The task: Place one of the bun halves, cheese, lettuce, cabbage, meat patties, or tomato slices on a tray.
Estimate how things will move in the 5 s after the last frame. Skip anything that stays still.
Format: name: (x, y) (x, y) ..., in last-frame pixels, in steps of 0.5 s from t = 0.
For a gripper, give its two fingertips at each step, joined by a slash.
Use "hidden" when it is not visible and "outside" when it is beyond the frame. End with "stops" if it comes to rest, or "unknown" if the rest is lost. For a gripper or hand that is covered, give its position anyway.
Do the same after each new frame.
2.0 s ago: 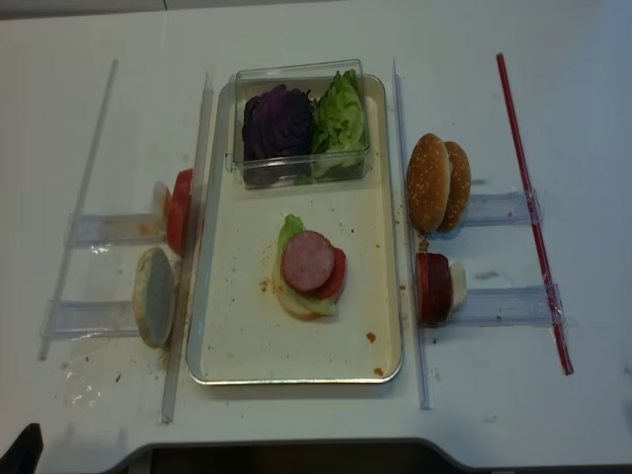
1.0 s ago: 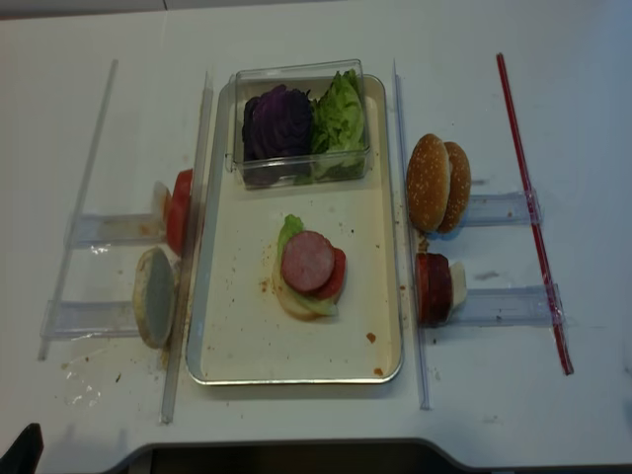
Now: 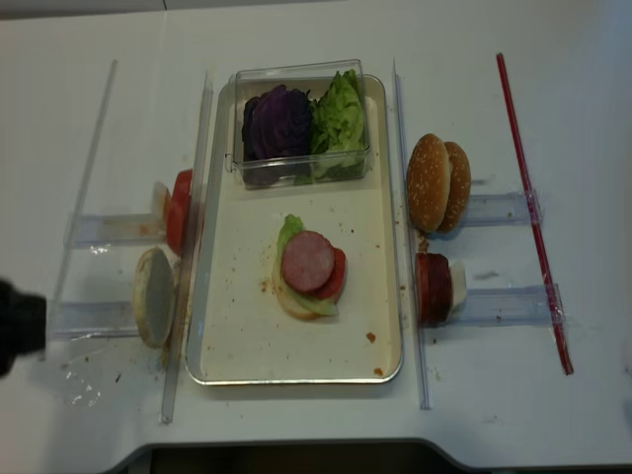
purple cabbage leaf: (281, 121) (281, 121) (281, 121) (281, 121) (281, 121) (280, 125) (280, 124) (279, 123) (279, 121) (278, 110) (271, 99)
black robot gripper: (6, 371)/(0, 373) (69, 201)/(14, 201) (108, 133)/(55, 131) (244, 106)/(194, 93) (289, 109)/(246, 106) (291, 128)/(256, 125) (282, 124)/(269, 123) (280, 123)/(271, 122) (280, 120)/(272, 119) (282, 107)/(272, 106) (277, 95)/(267, 95)

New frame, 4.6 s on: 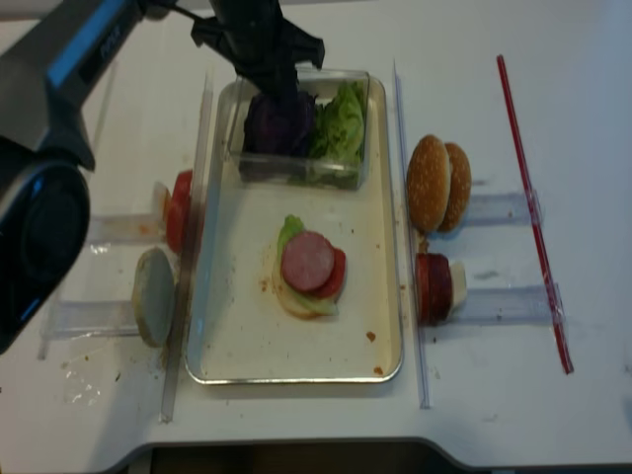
purple cabbage leaf: (278, 107) (268, 97) (245, 139) (268, 188) (298, 239) (304, 248) (304, 246) stops
black robot gripper: (282, 103)/(273, 103) (274, 94)/(264, 94) (249, 124)/(239, 125) (273, 174)/(263, 174) (307, 227)/(297, 227) (313, 237)/(303, 237) (317, 238)/(297, 236) (321, 239)/(287, 231) (322, 235)/(277, 223) (292, 201)/(245, 192) (200, 156)/(152, 154)

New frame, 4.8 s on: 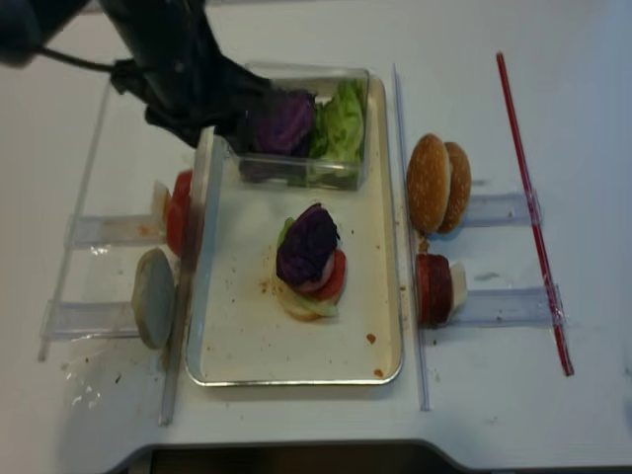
black robot gripper: (241, 151)/(194, 147) (117, 171)/(66, 173) (61, 273)/(24, 275) (30, 396)/(0, 398) (26, 454)/(0, 458) (26, 427)/(0, 435) stops

